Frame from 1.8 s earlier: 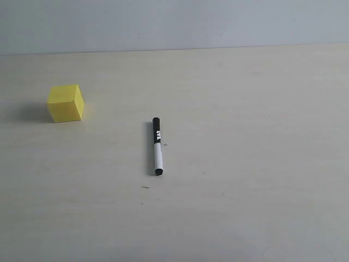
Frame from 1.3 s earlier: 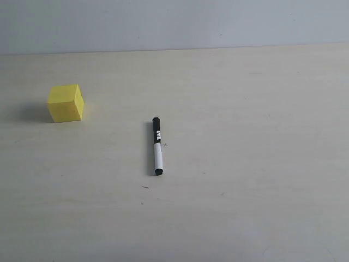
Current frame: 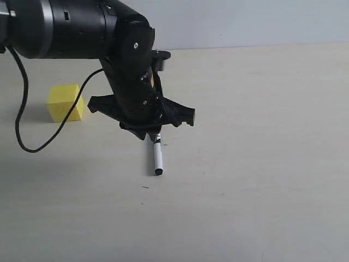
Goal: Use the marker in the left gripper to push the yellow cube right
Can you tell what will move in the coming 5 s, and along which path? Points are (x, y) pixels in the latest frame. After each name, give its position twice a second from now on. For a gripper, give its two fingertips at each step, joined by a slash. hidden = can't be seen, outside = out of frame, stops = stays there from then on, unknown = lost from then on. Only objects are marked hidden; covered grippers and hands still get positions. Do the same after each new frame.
black and white marker: (158, 146) (158, 146) (158, 146) (158, 146) (159, 146) (161, 147) hidden hidden (2, 77) (3, 93) (11, 103)
robot's left gripper: (144, 137)/(155, 138) (138, 153)/(168, 156) (146, 150)/(176, 153) (146, 152)/(176, 156) (152, 158)/(168, 160) (133, 137)/(142, 143) outside/(6, 45) outside outside outside outside

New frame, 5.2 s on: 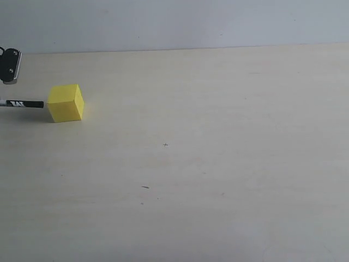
black and white marker: (14, 104) (39, 101) (43, 102) (47, 103) (55, 102) (70, 96) (87, 93) (116, 98) (101, 95) (124, 96) (121, 97)
yellow cube: (65, 103) (86, 103) (98, 102) (110, 102) (123, 101) (136, 98) (150, 97) (164, 99) (166, 98) (177, 95) (179, 95)
robot's left gripper: outside (27, 98)/(24, 106) (7, 105)/(5, 113) (40, 102)/(38, 110) (69, 104)/(67, 112) (77, 94)/(77, 102) (64, 89)/(64, 97) (101, 95)/(100, 104) (83, 94)/(83, 103) (106, 96)/(106, 104) (114, 94)/(114, 102)

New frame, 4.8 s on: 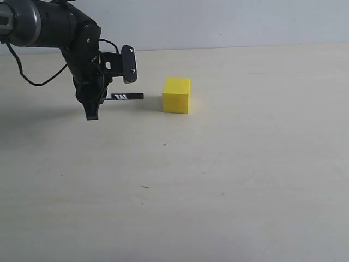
black and white marker: (114, 97) (133, 97) (122, 94) (142, 98) (162, 101) (175, 103) (177, 102) (191, 96) (175, 96) (178, 94) (195, 91)
yellow cube: (177, 95) (183, 96) (183, 96) (203, 95) (222, 94) (234, 93) (235, 91) (239, 90) (240, 90) (242, 89) (244, 88)
robot's left gripper: (99, 95)/(99, 103) (118, 94)/(118, 103) (110, 94)/(110, 102) (114, 93)/(116, 101) (177, 99)/(178, 108) (167, 102)/(168, 111) (168, 100)/(169, 108) (178, 94)/(181, 102) (151, 94)/(154, 101) (177, 97)/(180, 105) (177, 92)/(181, 100)

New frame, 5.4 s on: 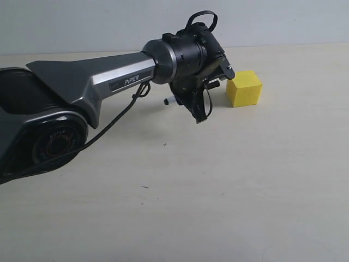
black and white marker: (192, 93) (186, 95) (184, 100) (162, 116) (165, 141) (167, 138) (165, 138) (165, 139) (164, 143) stops
robot's left gripper: (181, 93)/(184, 101) (173, 97)/(178, 105) (165, 110)/(171, 118) (152, 123)/(163, 124) (166, 153)/(177, 152) (164, 153)/(174, 152) (163, 152)/(174, 151) (163, 151)/(173, 150) (161, 157)/(171, 155) (150, 157)/(183, 155) (173, 121)/(180, 124)

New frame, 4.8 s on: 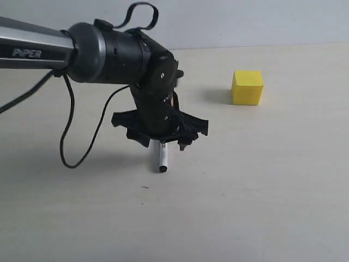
robot's left gripper: (149, 146)/(183, 149) (184, 70)/(185, 71) (109, 56)/(110, 56) (109, 56)/(109, 56) outside outside outside outside outside outside outside

